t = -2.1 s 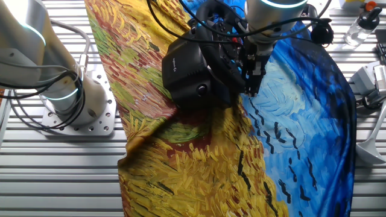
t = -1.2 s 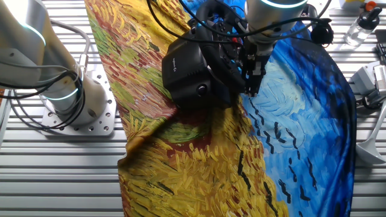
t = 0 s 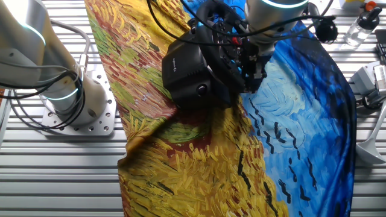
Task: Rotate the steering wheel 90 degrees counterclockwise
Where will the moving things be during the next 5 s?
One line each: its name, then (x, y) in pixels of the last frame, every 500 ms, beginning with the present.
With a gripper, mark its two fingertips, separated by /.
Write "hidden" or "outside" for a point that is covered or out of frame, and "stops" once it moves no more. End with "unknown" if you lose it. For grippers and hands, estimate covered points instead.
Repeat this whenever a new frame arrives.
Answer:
robot gripper: (250, 92)/(245, 77) (253, 86)/(245, 72) (256, 81)/(244, 68) (279, 63)/(268, 57) (277, 49)/(269, 46) (266, 42)/(261, 38) (255, 43)/(252, 40) stops

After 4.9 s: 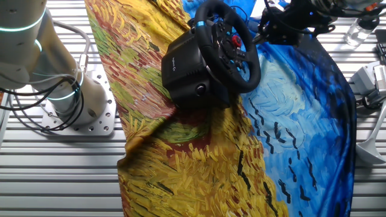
robot gripper: (256, 43)/(253, 40) (255, 43)/(252, 40) (241, 31)/(238, 27) (218, 14)/(217, 8) (206, 15)/(205, 7) (199, 19)/(199, 11) (197, 24)/(197, 16) stops

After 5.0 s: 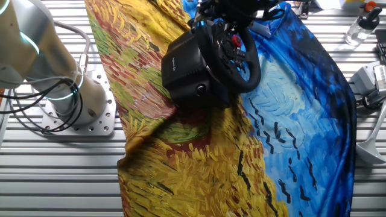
robot gripper: (197, 23)/(196, 16) (197, 23)/(196, 16) (196, 23)/(195, 16) (195, 24)/(194, 17) (194, 24)/(193, 17) (191, 23)/(190, 16) (190, 23)/(189, 16) (190, 24)/(189, 18) (191, 28)/(189, 23) (191, 30)/(189, 25) (192, 34)/(188, 29)

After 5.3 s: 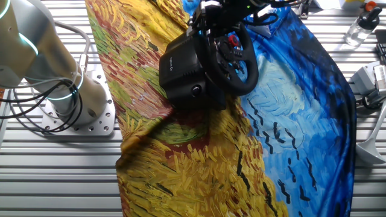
robot gripper: (192, 36)/(188, 32) (192, 38)/(188, 34) (192, 40)/(188, 36) (193, 42)/(188, 38) (193, 44)/(189, 41) (193, 46)/(189, 44) (196, 50)/(191, 47) (197, 55)/(192, 54) (199, 57)/(195, 55) (201, 58)/(196, 57) (202, 60)/(198, 58)

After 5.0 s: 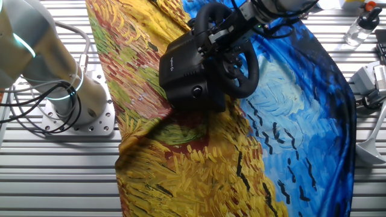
robot gripper: (202, 60)/(198, 58) (203, 61)/(199, 59) (204, 62)/(200, 61) (205, 63)/(201, 63) (207, 65)/(202, 64) (207, 66)/(202, 65) (207, 67)/(202, 66) (207, 68)/(203, 67) (208, 70)/(203, 69) stops

